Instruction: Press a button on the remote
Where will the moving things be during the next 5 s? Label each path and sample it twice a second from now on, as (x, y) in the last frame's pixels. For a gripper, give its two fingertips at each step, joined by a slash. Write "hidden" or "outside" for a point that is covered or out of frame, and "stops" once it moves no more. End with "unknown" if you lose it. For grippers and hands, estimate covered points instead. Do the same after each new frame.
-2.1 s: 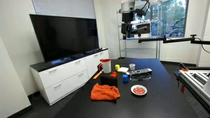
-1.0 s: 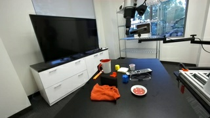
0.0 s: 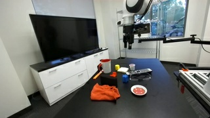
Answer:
gripper: (126, 48)/(130, 49) (125, 52)/(129, 54) (127, 55)/(131, 59) (127, 56)/(131, 59) (130, 60)/(133, 64) (132, 64)/(135, 66) (134, 66)/(134, 66) (133, 68)/(133, 68) (132, 69)/(132, 69) (132, 70)/(132, 70) (132, 71)/(132, 71)

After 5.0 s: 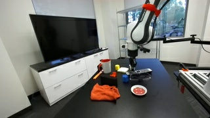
black remote control: (139, 71) (139, 71) (139, 71) (138, 71) (138, 71) (136, 70) (136, 70) (136, 70) (135, 70) stops
gripper: (132, 71)/(132, 71) (132, 72)/(133, 72) (132, 72)/(132, 72) (132, 72)/(132, 72) (131, 71)/(131, 71) (130, 70)/(130, 70) (130, 70)/(130, 70) (130, 70)/(130, 70) (128, 70)/(129, 70) (128, 70)/(128, 71) (125, 67)/(125, 67)

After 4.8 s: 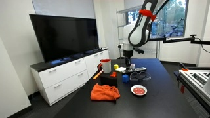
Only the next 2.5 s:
gripper: (127, 70)/(127, 70) (125, 62)/(125, 62) (127, 59)/(127, 59) (129, 45)/(129, 45) (131, 45)/(131, 45) (130, 46)/(132, 46)

